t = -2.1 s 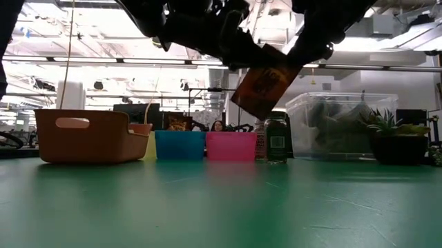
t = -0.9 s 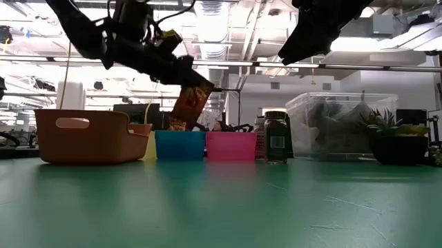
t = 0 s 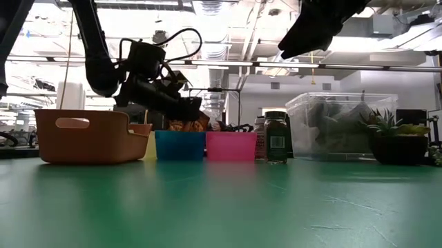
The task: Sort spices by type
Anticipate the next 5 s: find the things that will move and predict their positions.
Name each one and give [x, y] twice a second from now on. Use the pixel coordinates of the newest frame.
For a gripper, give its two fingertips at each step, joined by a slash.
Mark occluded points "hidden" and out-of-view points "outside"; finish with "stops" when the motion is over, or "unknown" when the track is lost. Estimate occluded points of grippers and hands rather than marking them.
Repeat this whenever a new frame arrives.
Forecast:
robot's left gripper: [198, 118]/[198, 118] [194, 126]/[197, 127] [192, 106]/[198, 108] [190, 91]/[192, 91] [226, 91]/[229, 89] [261, 94]/[268, 92] [274, 99]/[282, 97] [280, 115]/[287, 113] [282, 103]/[288, 100] [279, 113]/[284, 110] [274, 120]/[280, 119]
robot's right gripper: [280, 48]/[282, 57] [280, 48]/[282, 57] [280, 49]/[283, 58] [308, 80]/[309, 86] [318, 112]/[322, 112] [324, 126]/[329, 126] [324, 108]/[329, 110] stops

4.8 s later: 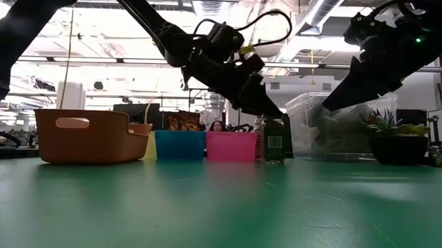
green-labelled spice jar: [274, 138] [274, 138] [268, 113] [223, 80] [175, 70] [157, 56] [142, 54] [126, 52] [121, 92] [116, 125] [115, 133]
robot's left gripper: [275, 117]/[281, 116] [278, 127]/[283, 128] [276, 107]/[280, 106] [227, 71]/[231, 67] [172, 59]/[174, 50] [162, 26]/[158, 6] outside [130, 41]/[138, 38] [126, 85]/[134, 85] [123, 112]/[130, 113] [119, 116]/[129, 119]
robot's right gripper: [325, 105]/[329, 108] [325, 104]/[329, 107] [325, 104]/[329, 108] [325, 104]/[329, 108] [321, 104]/[326, 107] [315, 104]/[320, 106] [307, 101]/[311, 103] [303, 97]/[308, 99] [304, 97]/[308, 99] [303, 96]/[308, 99] [302, 93]/[306, 97]

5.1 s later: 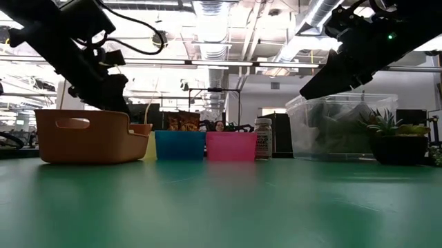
robot's left gripper: [120, 114]/[130, 116] [141, 79]/[135, 73] [77, 29]/outside outside outside outside outside outside outside [36, 74]/outside [27, 12]/outside
robot's right gripper: [302, 93]/[306, 97] [304, 96]/[307, 99] [294, 102]/[303, 106] [294, 87]/[306, 96] [296, 68]/[308, 80] [292, 82]/[306, 91] stops

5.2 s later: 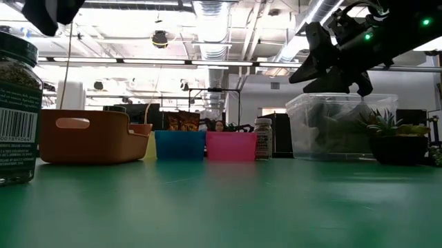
green-labelled spice jar: [9, 110] [17, 111] [26, 112] [50, 110] [93, 83] [117, 70] [103, 105] [93, 129] stops
robot's left gripper: [40, 24]/outside [54, 77]/outside [61, 89]/outside [74, 94]/[25, 86] [111, 60]/[83, 52] [125, 40]/[117, 33] [111, 95]/[107, 93] [100, 114]/[95, 114] [114, 89]/[107, 91] [56, 65]/[17, 40] outside
robot's right gripper: [291, 81]/[304, 90] [291, 81]/[304, 90] [291, 81]/[304, 90] [291, 81]/[304, 90] [289, 79]/[303, 88] [288, 79]/[301, 88] [270, 82]/[281, 90] [262, 70]/[272, 79] [262, 70]/[272, 78] [263, 73]/[274, 82] [262, 74]/[273, 82]

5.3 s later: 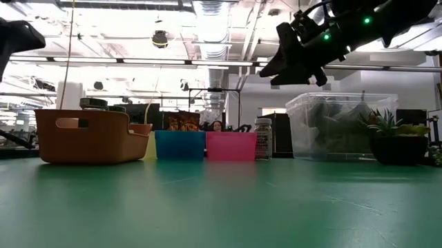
red paprika tin: hidden hidden hidden hidden hidden [1, 131] [59, 118] [117, 106] [163, 94] [161, 88] [149, 104]
robot's left gripper: outside outside outside outside outside [7, 107]/outside [98, 68]/[68, 55] [169, 71]/[162, 65] [172, 82]/[169, 80] [171, 71]/[171, 70] [152, 91]/[156, 90]

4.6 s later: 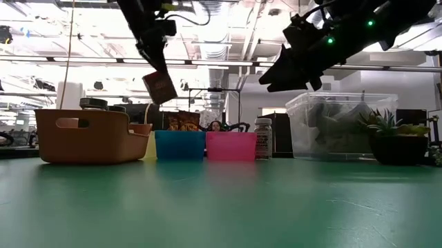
red paprika tin: [160, 87] [146, 109] [140, 127] [139, 134] hidden hidden hidden hidden hidden hidden hidden
robot's left gripper: [165, 75]/[167, 73] [150, 97]/[154, 96] [143, 122]/[148, 121] [141, 123]/[146, 123] [146, 120]/[151, 121] [175, 74]/[178, 74] [182, 27]/[175, 25] [150, 28]/[138, 21] [135, 25]/[116, 16] [136, 23]/[116, 15] [135, 27]/[117, 18]
robot's right gripper: [261, 82]/[268, 90] [260, 81]/[268, 89] [260, 78]/[267, 87] [260, 79]/[268, 87] [261, 82]/[269, 90] [276, 59]/[281, 69] [299, 28]/[304, 43] [370, 9]/[377, 27] outside outside outside

